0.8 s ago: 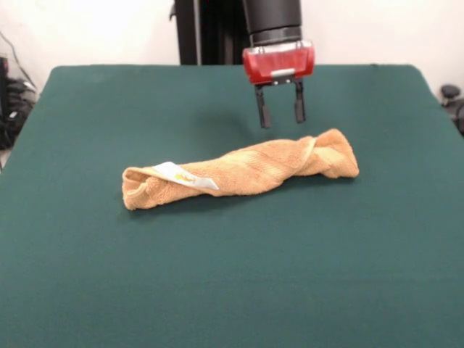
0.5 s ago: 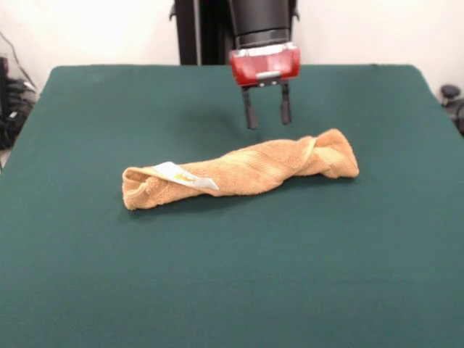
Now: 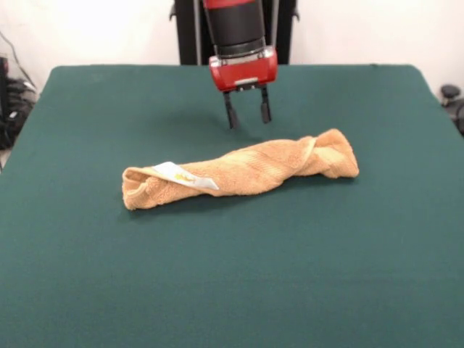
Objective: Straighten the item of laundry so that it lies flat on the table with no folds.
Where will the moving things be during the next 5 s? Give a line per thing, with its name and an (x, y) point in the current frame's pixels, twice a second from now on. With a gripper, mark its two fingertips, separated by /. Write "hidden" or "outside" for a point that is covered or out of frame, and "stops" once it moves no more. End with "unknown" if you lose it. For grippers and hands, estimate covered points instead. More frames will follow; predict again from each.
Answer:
rolled orange towel: (241, 172) (245, 179) (247, 190) (248, 200) (248, 201) (248, 201) (248, 204) (248, 202) (248, 202) (248, 202) (244, 192)
gripper: (265, 122)/(241, 126) (267, 140)/(242, 145) (288, 160)/(261, 165) (290, 186)/(259, 190) (273, 206)/(238, 208) (262, 239)/(228, 243) (278, 278)/(245, 284) (279, 275)/(247, 281) (285, 265)/(254, 272) (304, 240)/(274, 247) (332, 191)/(306, 199)

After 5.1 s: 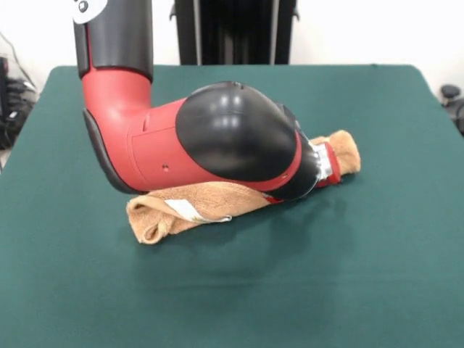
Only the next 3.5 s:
rolled orange towel: (243, 189) (242, 188) (230, 181) stops
gripper: (334, 187)/(308, 195) (334, 185)/(308, 193) (300, 178)/(274, 185) (271, 162)/(242, 165) (263, 136)/(233, 139) (240, 148)/(212, 150) (233, 158)/(205, 160) (237, 166)/(210, 167)

